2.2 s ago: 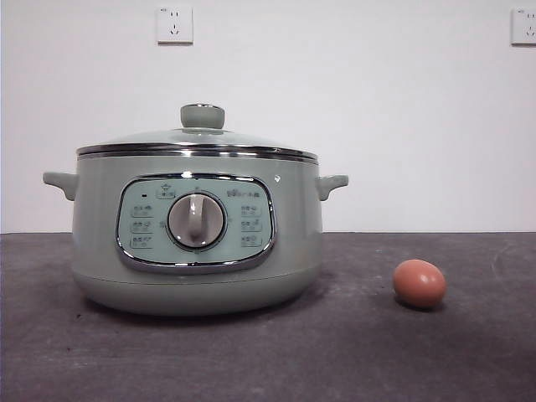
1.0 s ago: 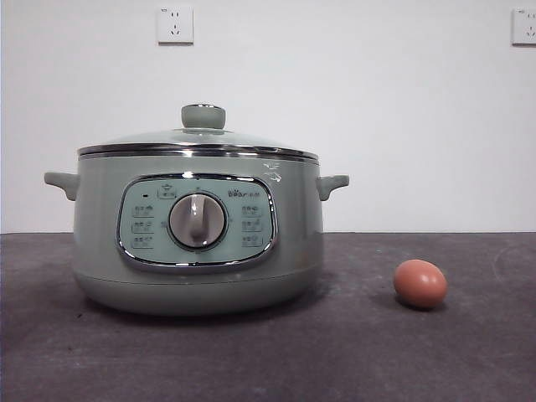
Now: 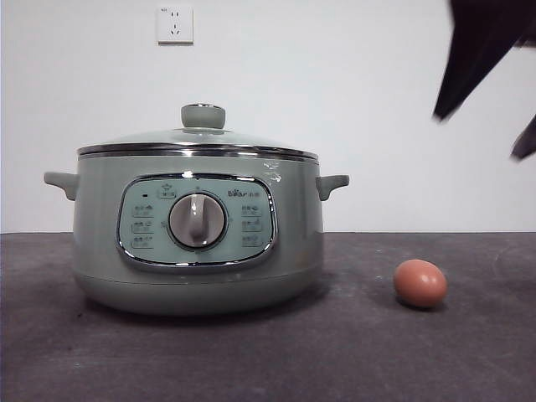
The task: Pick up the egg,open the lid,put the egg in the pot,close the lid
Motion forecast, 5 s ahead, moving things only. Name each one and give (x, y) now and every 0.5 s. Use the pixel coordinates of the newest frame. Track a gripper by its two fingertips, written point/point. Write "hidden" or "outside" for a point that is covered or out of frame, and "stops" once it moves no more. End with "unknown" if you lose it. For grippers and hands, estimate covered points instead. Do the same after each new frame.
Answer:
brown egg: (420, 284) (420, 284) (421, 275) (437, 200) (503, 26) (517, 24) (519, 25) (519, 25) (481, 31) (415, 41) (245, 95)
glass pot lid with knob: (198, 138) (198, 138) (198, 138) (198, 138) (198, 138) (198, 138) (198, 138) (198, 138) (164, 90) (104, 7) hidden
left gripper: outside outside outside outside (79, 36)/(136, 0) (154, 95)/(212, 74) (180, 125)/(227, 116) (184, 126)/(222, 120) outside outside outside
right gripper: (437, 119)/(513, 157) (383, 255)/(456, 260) (394, 274)/(444, 270) (413, 197)/(459, 192) (480, 17)/(534, 27) (495, 11)/(534, 24) (498, 11)/(534, 25) (498, 11)/(534, 25) (460, 17)/(502, 33) (393, 29)/(443, 47) (220, 102)/(259, 115)

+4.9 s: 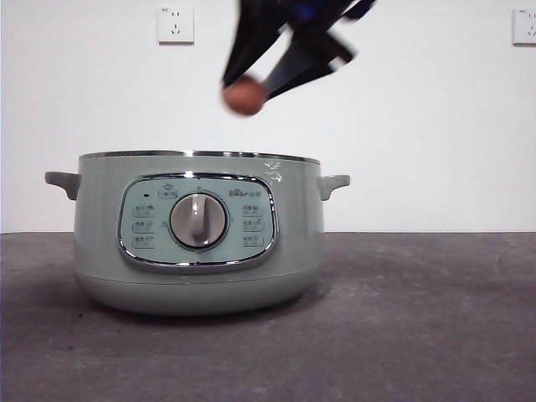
glass pot lid with knob: hidden hidden hidden (118, 28) (174, 84) (199, 131) (199, 137) stops
left gripper: outside outside outside outside (159, 59)/(199, 50) (184, 118)/(222, 112) (185, 125)/(222, 118) (180, 127)/(224, 117) (156, 81)/(212, 70) (127, 5)/(186, 0) outside
right gripper: (224, 85)/(264, 100) (194, 204)/(235, 208) (222, 153)/(272, 155) (267, 40)/(329, 40) outside outside outside outside outside outside outside

